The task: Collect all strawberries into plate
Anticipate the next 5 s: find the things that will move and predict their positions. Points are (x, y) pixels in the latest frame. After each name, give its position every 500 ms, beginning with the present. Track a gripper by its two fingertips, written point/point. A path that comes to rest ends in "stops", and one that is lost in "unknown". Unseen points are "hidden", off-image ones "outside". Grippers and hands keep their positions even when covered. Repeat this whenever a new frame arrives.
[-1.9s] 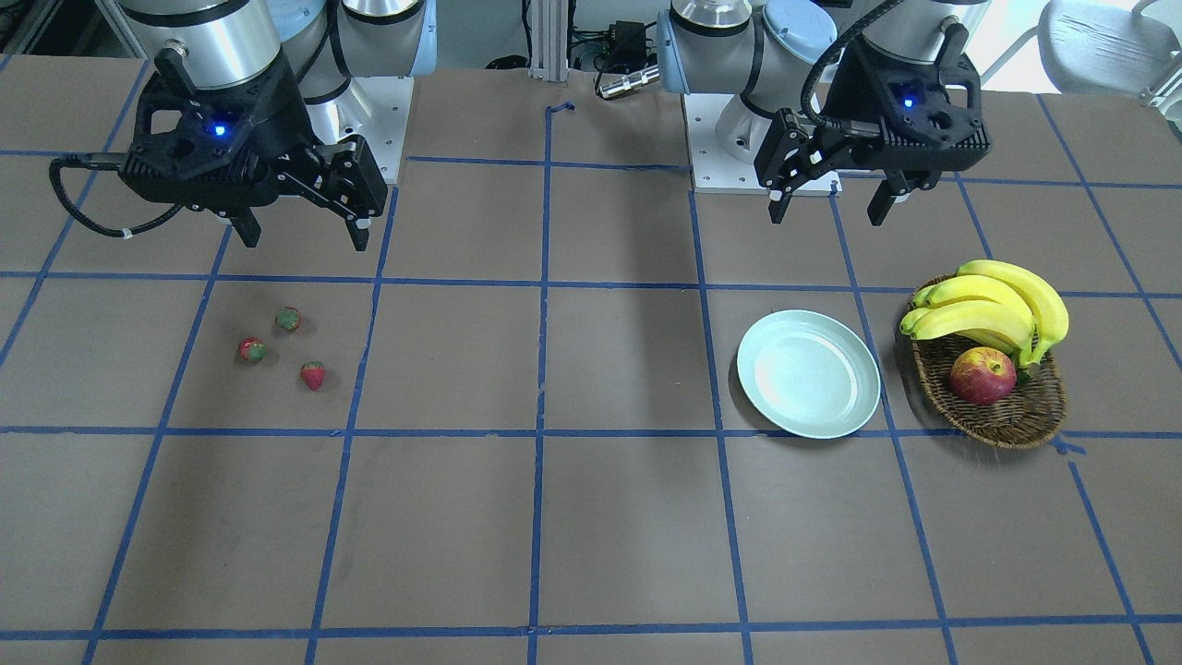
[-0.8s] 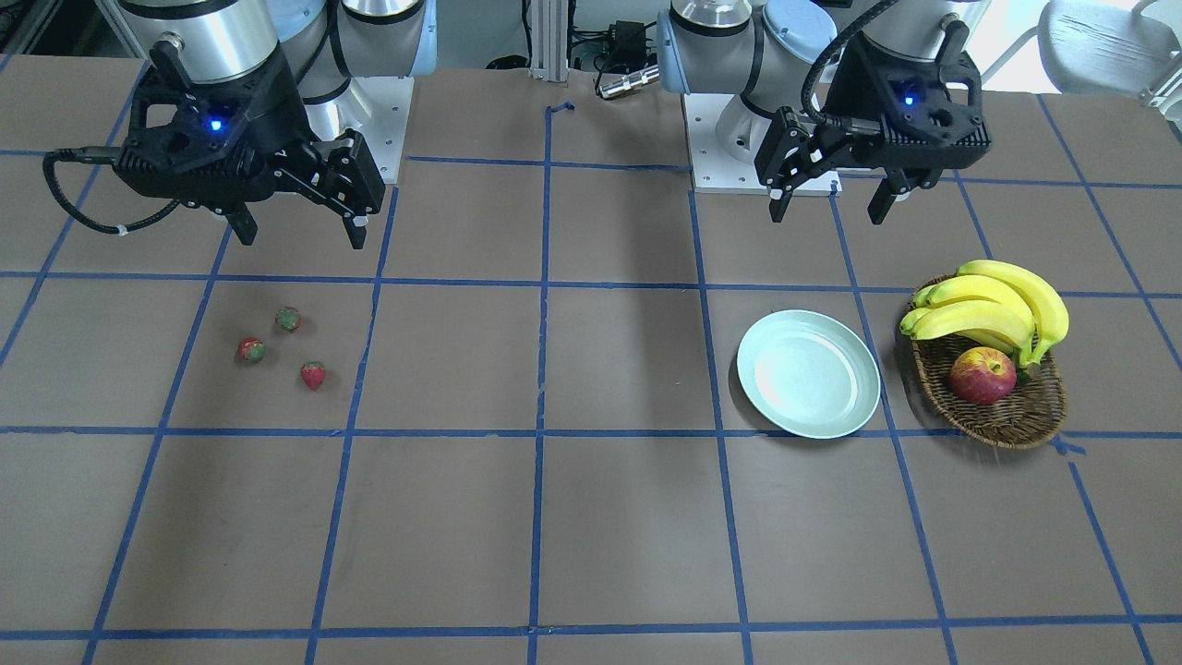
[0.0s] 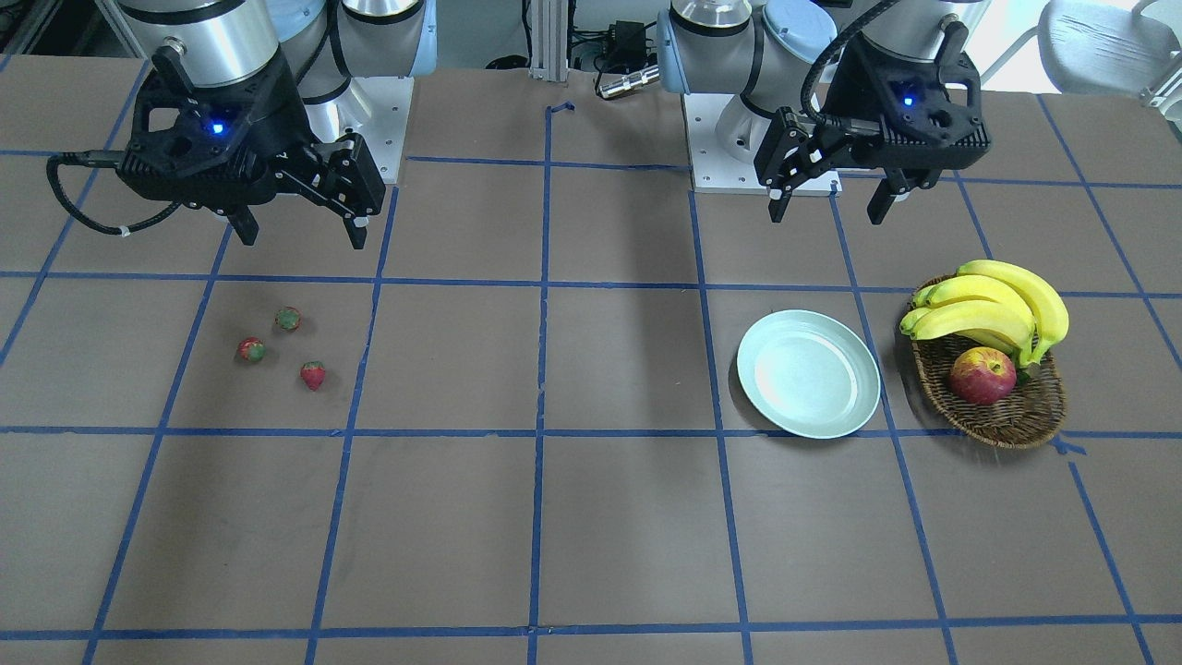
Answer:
red strawberry: (312, 375) (312, 375) (312, 375) (312, 375) (312, 375) (313, 378) (314, 382) (374, 379) (514, 366) (557, 369) (572, 375)
robot's right gripper: (358, 242)/(259, 238) (358, 257)/(268, 254) (327, 326)/(250, 323) (342, 367)/(273, 366) (352, 369)/(291, 368) (339, 369)/(290, 366) (322, 376)/(301, 375) (385, 374)/(364, 372) (534, 356)/(514, 353) (586, 366)/(566, 364) (587, 357)/(544, 354)

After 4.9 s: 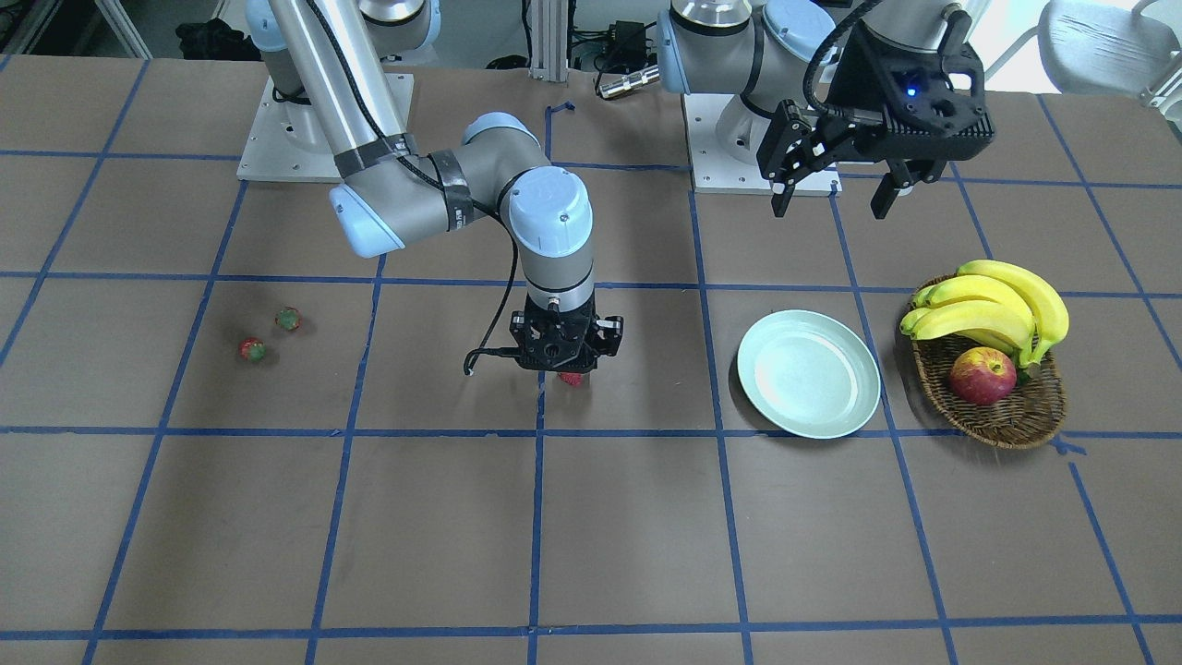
robot's left gripper: (872, 212)/(781, 212) (866, 219)/(776, 218) (779, 252)/(693, 251) (652, 336)/(578, 339) (600, 366)/(541, 369) (594, 373)/(541, 377) (578, 379)/(555, 380) (622, 385)/(599, 383) (774, 384)/(750, 381) (834, 385)/(812, 381) (843, 388)/(807, 382)
robot's right gripper: (589, 360)/(551, 357) (511, 337)/(446, 330) (407, 327)/(342, 319) (329, 326)/(264, 321) (316, 313)/(260, 310) (308, 319)/(271, 316) (312, 320)/(282, 319) (307, 325)/(285, 324) (397, 349)/(375, 346) (534, 364)/(513, 359) (608, 360)/(587, 356)

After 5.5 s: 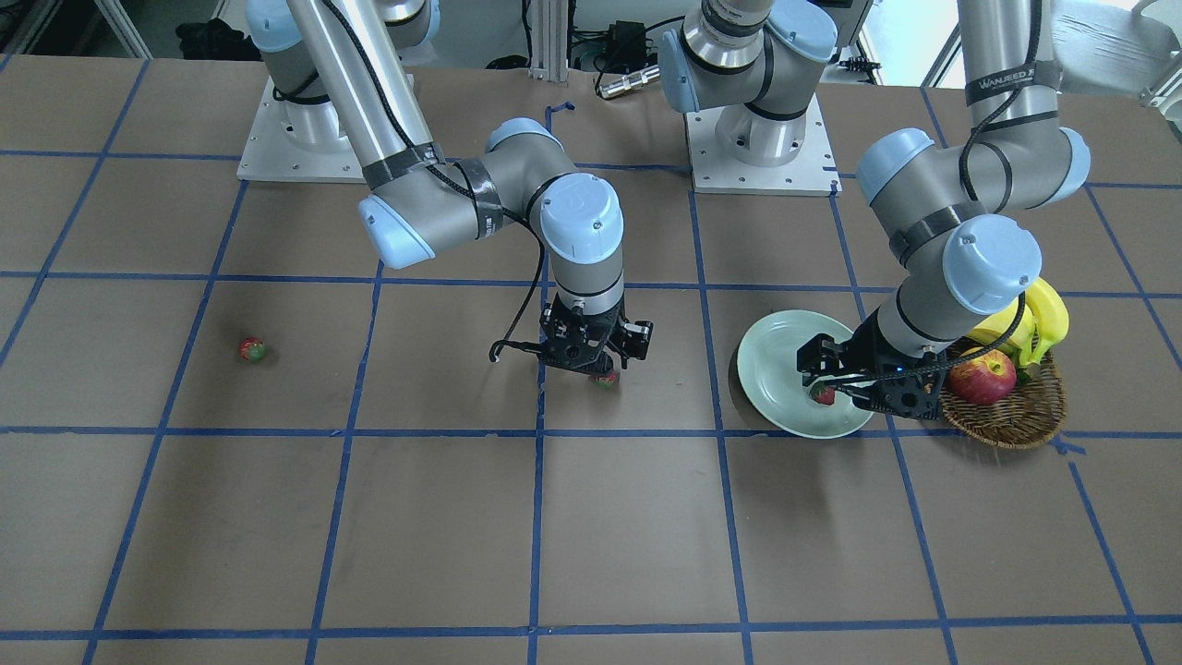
strawberry with green top: (606, 375) hidden hidden hidden hidden hidden hidden hidden hidden (769, 369) (762, 369)
red strawberry with green leaves: (251, 349) (251, 349) (251, 349) (251, 349) (251, 349) (249, 349) (267, 349) (346, 348) (424, 346) (484, 345) hidden
robot's left gripper: (871, 391)/(805, 380) (793, 374)/(724, 368) (667, 351)/(602, 347) (632, 366)/(572, 360) (617, 371)/(577, 368) (614, 372)/(592, 370) (709, 373)/(685, 371) (814, 373)/(792, 371) (818, 377)/(795, 374) (842, 382)/(790, 376) (879, 390)/(812, 384)
robot's right gripper: (616, 364)/(564, 354) (504, 374)/(437, 363) (387, 376)/(315, 370) (301, 358)/(228, 361) (275, 349)/(210, 356) (283, 352)/(223, 359) (268, 355)/(242, 359) (275, 353)/(251, 356) (381, 354)/(358, 353) (522, 355)/(500, 351) (604, 362)/(583, 357)

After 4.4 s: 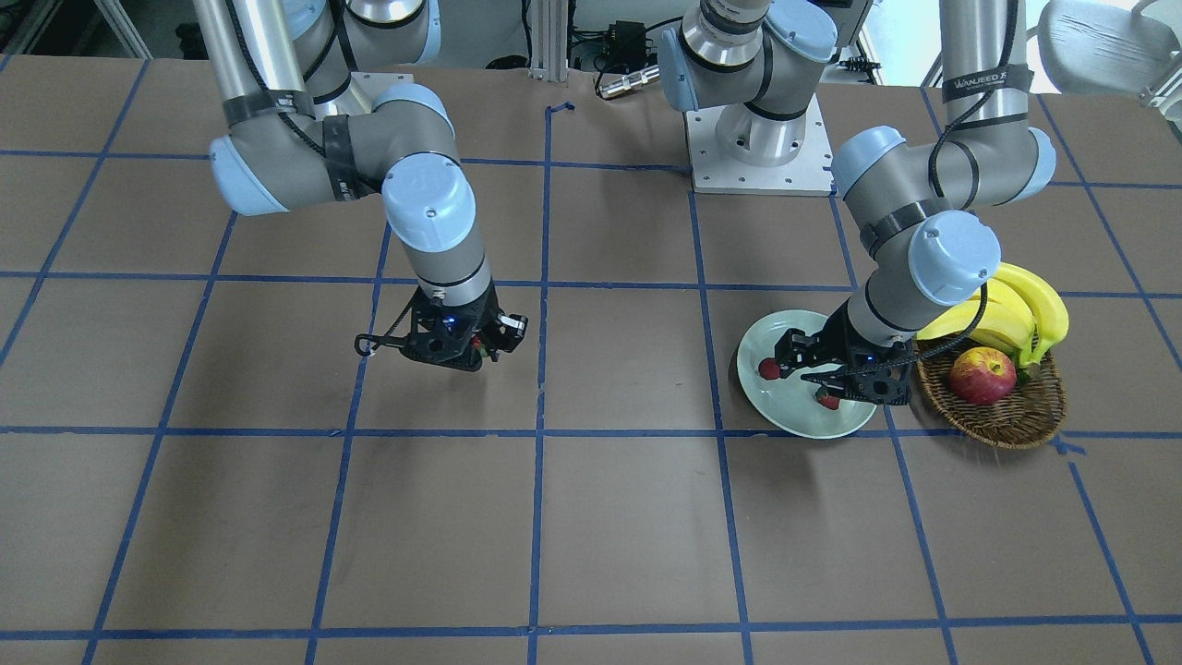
red strawberry with green leaves: (484, 345) hidden hidden hidden hidden (602, 358) hidden hidden hidden hidden hidden
robot's left gripper: (830, 380)/(788, 375) (874, 390)/(809, 383) (882, 389)/(815, 382) (868, 380)/(801, 373) (779, 362)/(712, 360) (652, 339)/(591, 345) (622, 350)/(568, 357) (620, 357)/(572, 364) (609, 361)/(583, 364) (610, 363)/(585, 366) (694, 379)/(668, 380)
robot's right gripper: (494, 353)/(471, 349) (592, 360)/(570, 356) (617, 364)/(594, 359) (617, 364)/(559, 352) (475, 362)/(404, 350) (370, 318)/(286, 309) (332, 259)/(232, 252) (327, 225)/(226, 219) (338, 242)/(238, 238) (344, 217)/(247, 213) (346, 211)/(249, 207)

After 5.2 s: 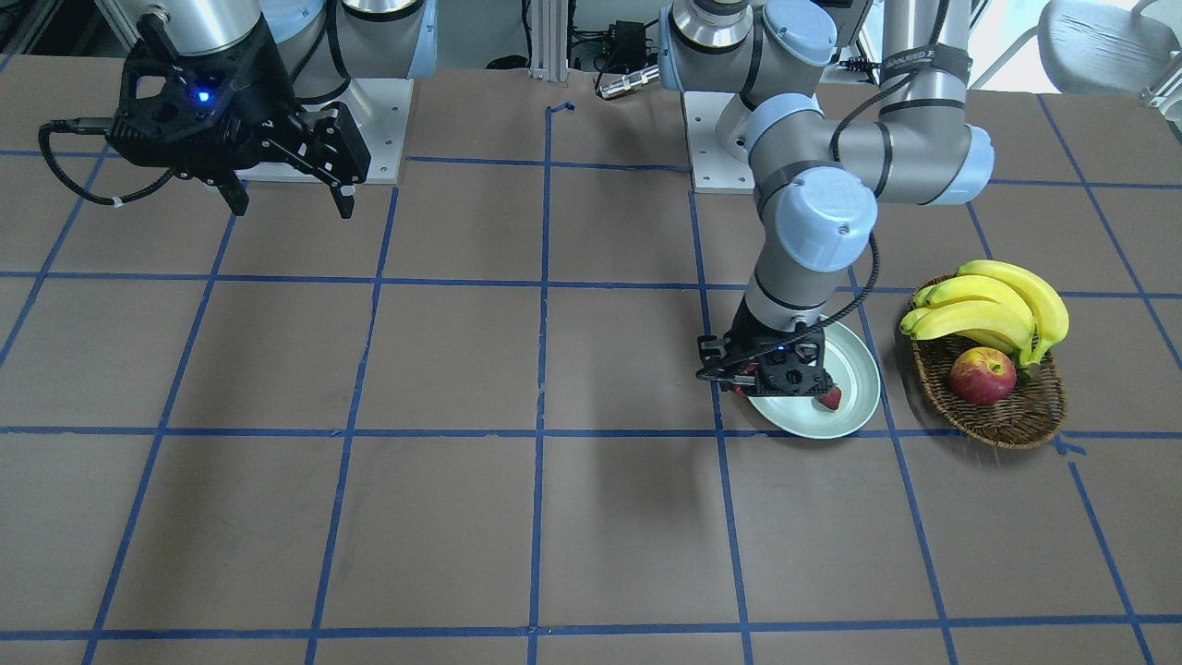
robot's left gripper: (756, 385)/(729, 386) (838, 385)/(813, 383) (840, 378)/(800, 376) (865, 354)/(797, 354) (852, 269)/(760, 269) (831, 218)/(734, 219) (842, 206)/(748, 210) stops

